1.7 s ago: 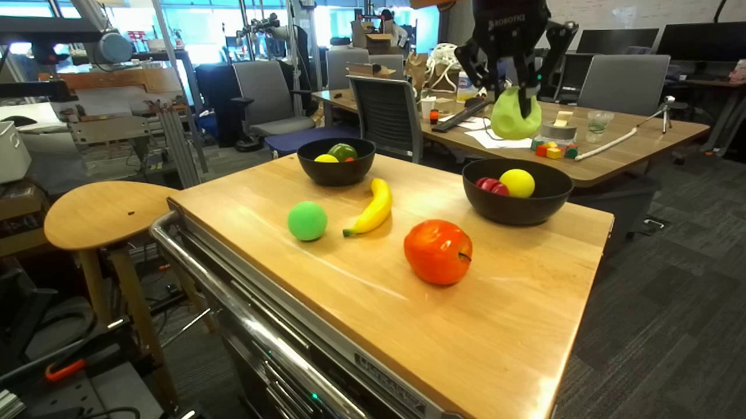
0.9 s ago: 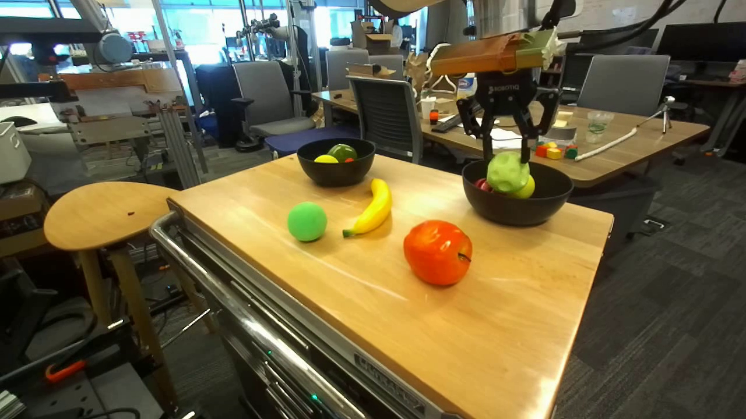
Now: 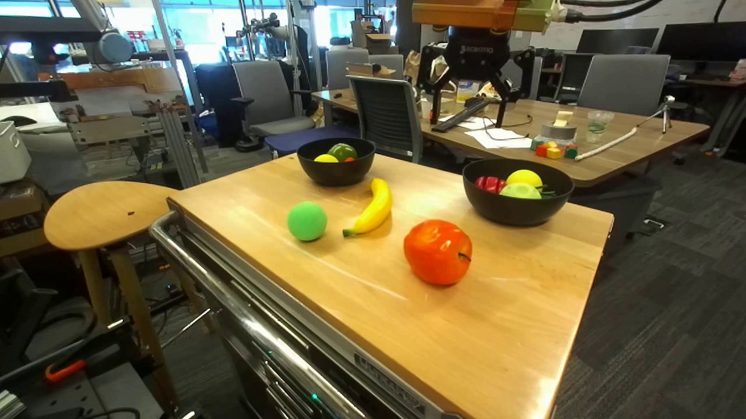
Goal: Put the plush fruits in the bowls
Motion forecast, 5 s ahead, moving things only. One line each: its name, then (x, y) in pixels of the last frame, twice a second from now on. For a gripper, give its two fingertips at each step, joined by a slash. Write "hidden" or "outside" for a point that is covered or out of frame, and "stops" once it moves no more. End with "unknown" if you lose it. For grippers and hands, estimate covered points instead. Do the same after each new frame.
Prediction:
red apple: (438, 253) (438, 253) (438, 253) (438, 253) (436, 254) (441, 246) (472, 199) (502, 152) (511, 146) (506, 158) (505, 158)
gripper: (497, 128)/(439, 121) (500, 162)/(440, 156) (498, 203)/(435, 193) (473, 233)/(411, 220) (472, 253)/(404, 239) (466, 259)/(407, 248) (512, 187)/(449, 186) (544, 112)/(486, 116) (534, 158)/(486, 157) (544, 175)/(485, 173) (519, 147)/(457, 145)

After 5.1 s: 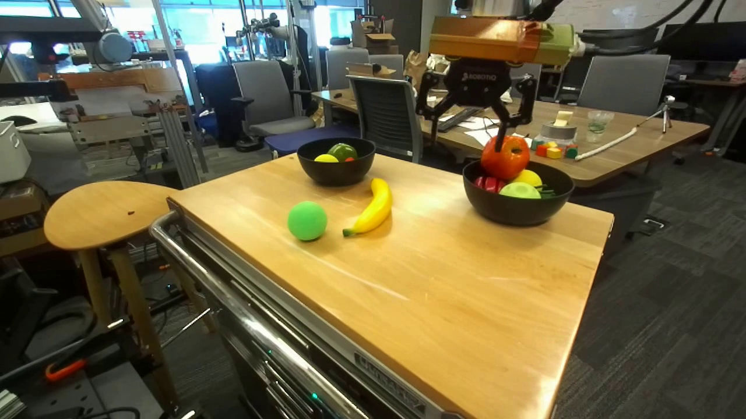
yellow banana: (374, 210) (374, 210) (374, 210) (384, 208) (381, 176) (350, 124) (328, 109) (336, 133) (331, 144) stops
gripper: (496, 152)/(437, 146) (432, 200)/(380, 188) (400, 206)/(350, 196) (395, 216)/(373, 212) (400, 179)/(379, 181) (362, 111)/(343, 116) (331, 107)/(315, 112) (347, 128)/(331, 134) (363, 121)/(323, 125) (346, 135)/(287, 117) (355, 157)/(296, 139)

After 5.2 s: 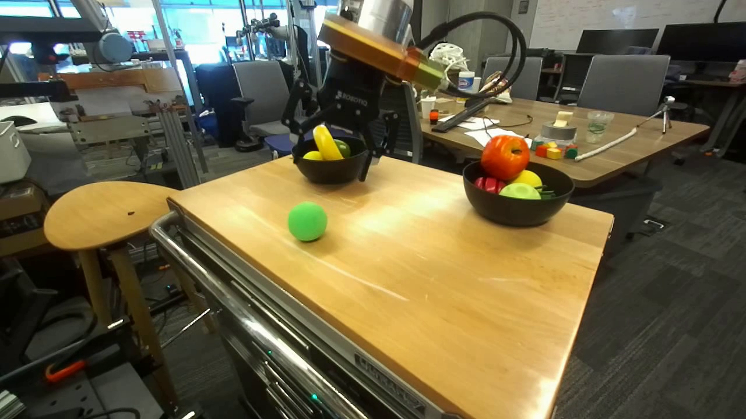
green plush ball: (308, 221) (308, 221) (306, 221) (305, 215) (310, 208) (313, 206) (317, 204) (321, 183) (312, 127) (308, 124) (310, 132)
gripper: (359, 181)/(300, 165) (351, 231)/(292, 225) (328, 242)/(279, 241) (319, 228)/(303, 229) (322, 206)/(289, 210) (332, 197)/(279, 204) (336, 205)/(292, 214) (338, 183)/(313, 190) (326, 118)/(304, 127) (316, 124)/(297, 131) (325, 140)/(307, 147)

